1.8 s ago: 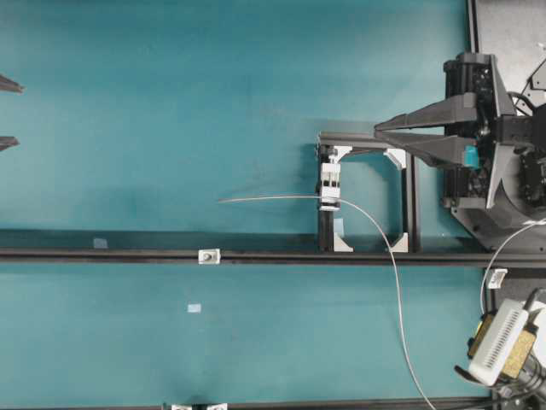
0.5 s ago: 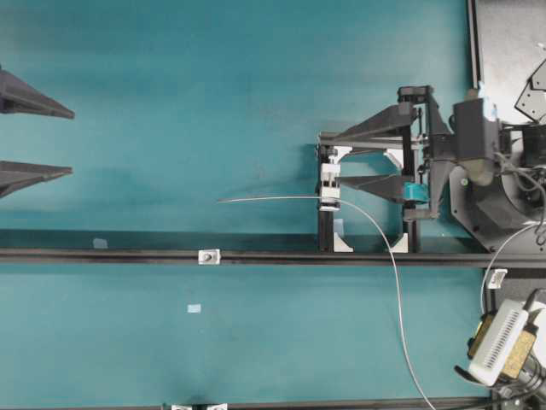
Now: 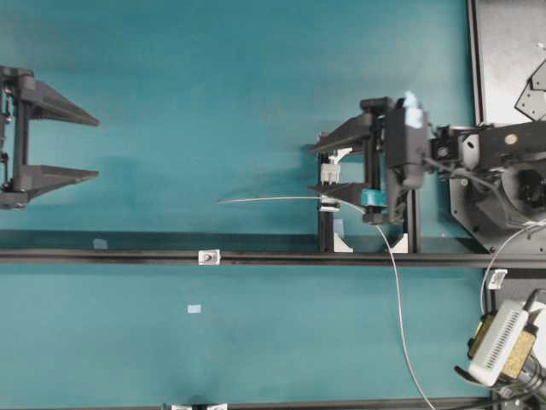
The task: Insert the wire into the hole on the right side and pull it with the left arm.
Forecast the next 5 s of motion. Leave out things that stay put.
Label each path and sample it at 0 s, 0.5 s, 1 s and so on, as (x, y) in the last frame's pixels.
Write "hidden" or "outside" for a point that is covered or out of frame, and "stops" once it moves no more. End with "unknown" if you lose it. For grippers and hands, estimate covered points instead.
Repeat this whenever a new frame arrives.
thin white wire: (383, 235) (383, 235) (383, 235) (383, 235) (382, 234) (381, 233) (377, 232) (373, 230) (374, 235) (382, 251) (386, 266)
robot's left gripper: (81, 147) (94, 151) (95, 150) (94, 151) (94, 150) (94, 151) (94, 150) (94, 150) (99, 163) (124, 194) (136, 232)
robot's right gripper: (326, 169) (300, 176) (276, 185) (267, 186) (267, 187) (267, 188) (266, 187) (276, 178) (282, 185) (289, 218) (289, 247)

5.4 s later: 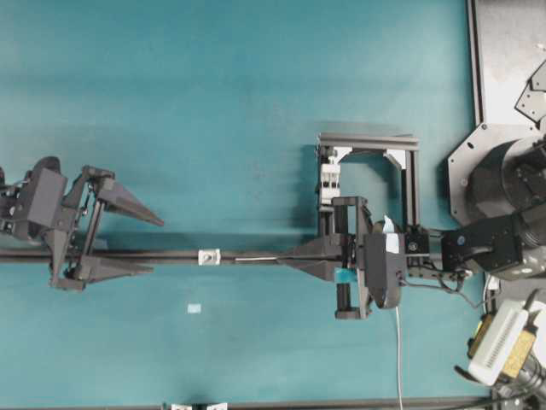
thin white wire: (390, 278) (385, 280) (377, 282) (372, 284) (371, 285) (368, 287) (364, 289) (361, 290) (348, 289) (329, 292) (317, 293)
robot's left gripper: (143, 242) (148, 249) (156, 252) (159, 249) (160, 246) (161, 246) (162, 247) (163, 247) (164, 248) (166, 249) (170, 251)
robot's right gripper: (296, 260) (292, 262) (289, 259) (289, 259) (288, 259) (284, 261) (281, 263) (278, 264) (268, 261) (258, 258) (248, 258)

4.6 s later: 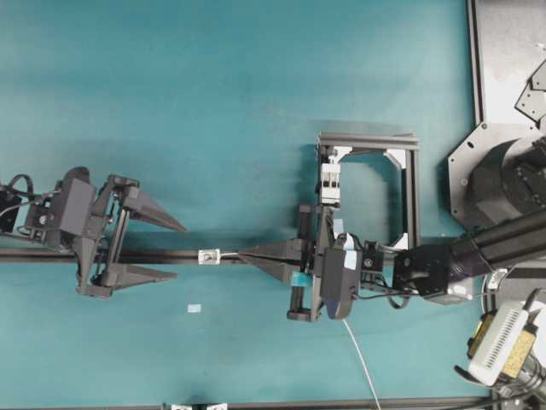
thin white wire: (324, 293) (315, 292) (310, 292) (310, 292) (310, 292) (310, 292) (308, 292) (300, 292) (284, 292) (266, 287) (254, 280)
robot's left gripper: (167, 249) (170, 250) (170, 251) (178, 255) (182, 256) (182, 256) (182, 256) (178, 256) (152, 247) (111, 236) (76, 231)
robot's right gripper: (256, 257) (245, 258) stops

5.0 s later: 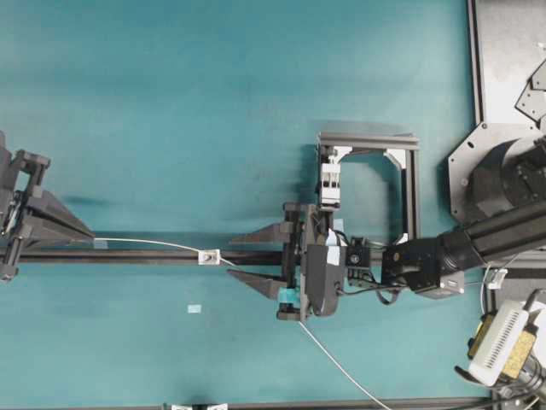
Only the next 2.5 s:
robot's left gripper: (76, 231) (76, 232) (80, 234) (80, 232) (88, 211) (94, 204)
robot's right gripper: (244, 258) (244, 258) (244, 258) (244, 258) (259, 243) (260, 227)

